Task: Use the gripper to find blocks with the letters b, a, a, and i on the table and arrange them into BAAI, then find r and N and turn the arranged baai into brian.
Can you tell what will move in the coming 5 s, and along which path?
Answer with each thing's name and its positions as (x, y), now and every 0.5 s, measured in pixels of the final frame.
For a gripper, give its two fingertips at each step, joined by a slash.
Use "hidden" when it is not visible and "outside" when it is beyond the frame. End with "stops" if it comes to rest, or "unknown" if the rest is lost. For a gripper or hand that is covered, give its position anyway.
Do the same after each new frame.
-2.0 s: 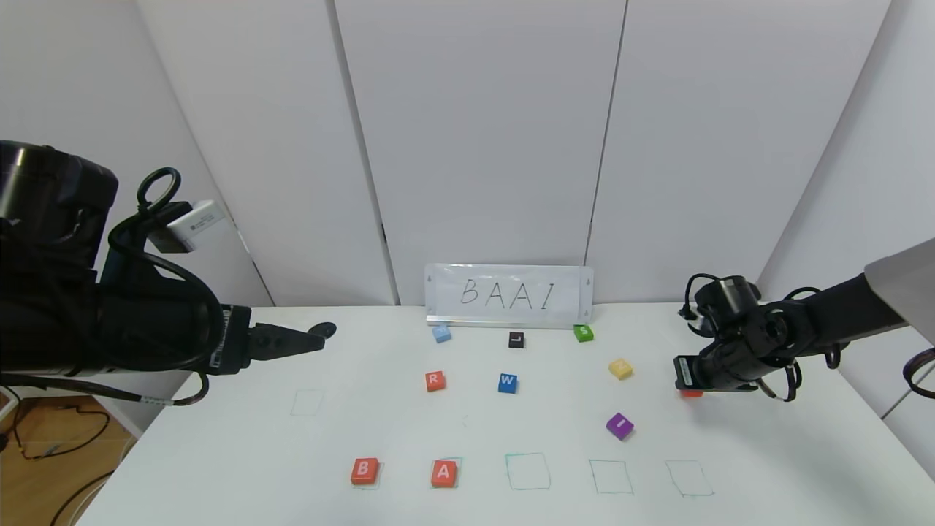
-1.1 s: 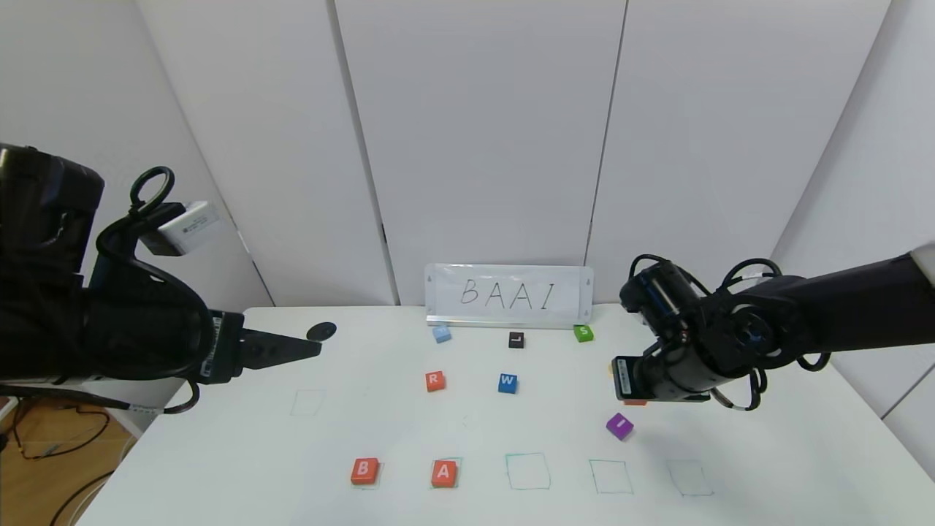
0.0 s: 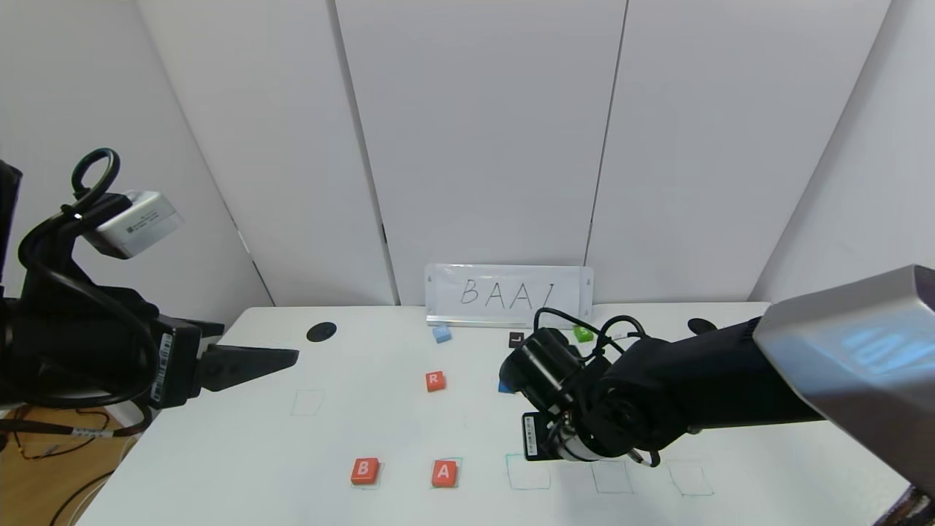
robot's right gripper: (546, 446)/(566, 446) (525, 466)/(545, 464) (518, 480)/(538, 478) (523, 480)/(542, 478) (521, 480)/(541, 479) (521, 481)/(540, 480) (520, 482)/(541, 481) (505, 481)/(553, 477) (493, 479)/(555, 472) (479, 479)/(545, 464) (498, 447)/(565, 433)

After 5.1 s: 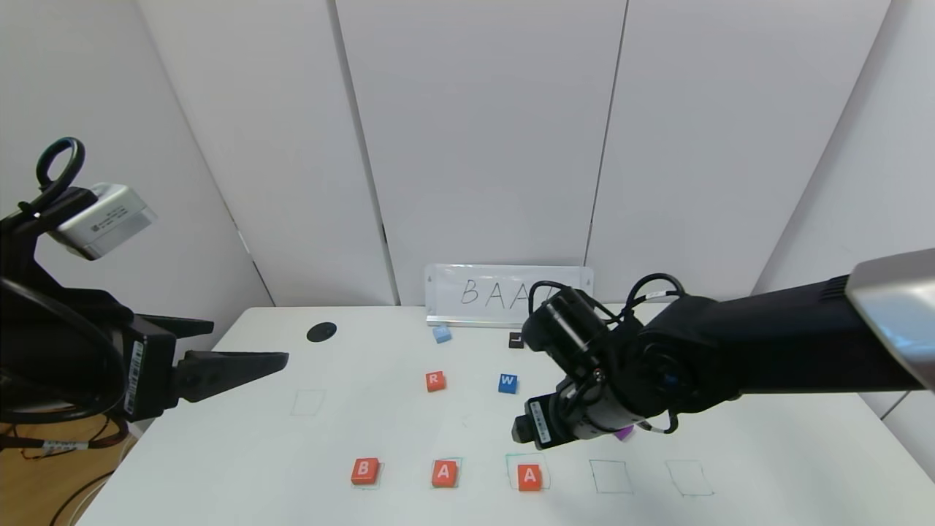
purple letter I block: (619, 425) hidden (619, 425) hidden hidden hidden hidden (618, 428) (620, 431) (624, 439) (621, 454)
robot's left gripper: (204, 334)/(279, 361) (204, 335)/(278, 363) (204, 336)/(278, 365) (200, 336)/(274, 365) (201, 336)/(275, 365) (198, 335)/(273, 364) (199, 335)/(273, 365) (201, 337)/(275, 368) (204, 339)/(277, 372) stops
robot's right gripper: (517, 441)/(583, 425) (605, 442)/(654, 406) (620, 438)/(660, 402) (611, 445)/(650, 411) (602, 448)/(641, 415) (600, 452)/(638, 419) (599, 449)/(636, 418) (613, 440)/(624, 430) (615, 441)/(626, 431) (623, 450)/(629, 435) (624, 474)/(624, 454)

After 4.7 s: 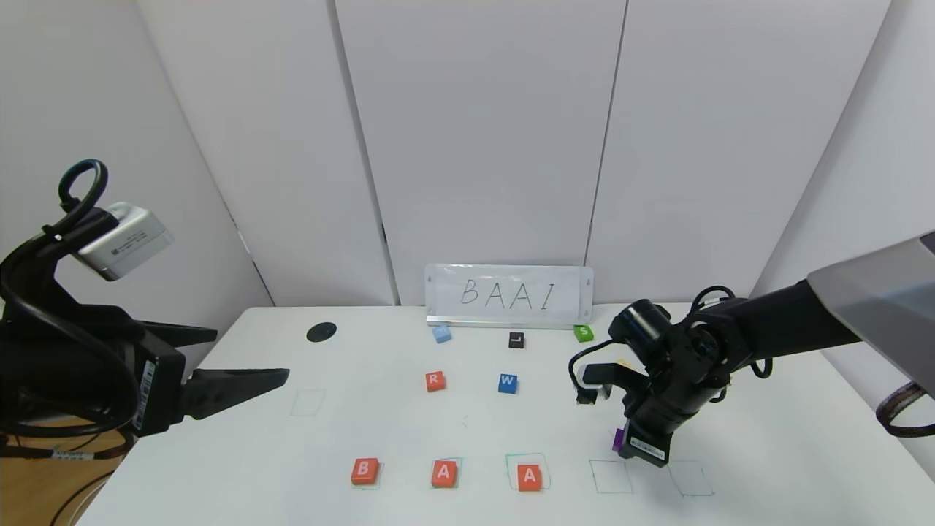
purple letter I block: (625, 441) (618, 460) (615, 472) stops
robot's left gripper: (208, 342)/(279, 376) (208, 345)/(279, 382) (209, 348)/(278, 388) (210, 350)/(278, 392) (211, 353)/(279, 395) (211, 353)/(279, 395) (210, 354)/(279, 396) (185, 342)/(260, 375) (50, 323)/(153, 341) outside outside
robot's right gripper: (625, 458)/(629, 441) (621, 480)/(619, 460) (619, 492)/(615, 471) (623, 496)/(617, 475) (619, 494)/(613, 473) (622, 507)/(610, 463) (608, 493)/(611, 434) (659, 376)/(719, 354) (905, 267)/outside outside outside

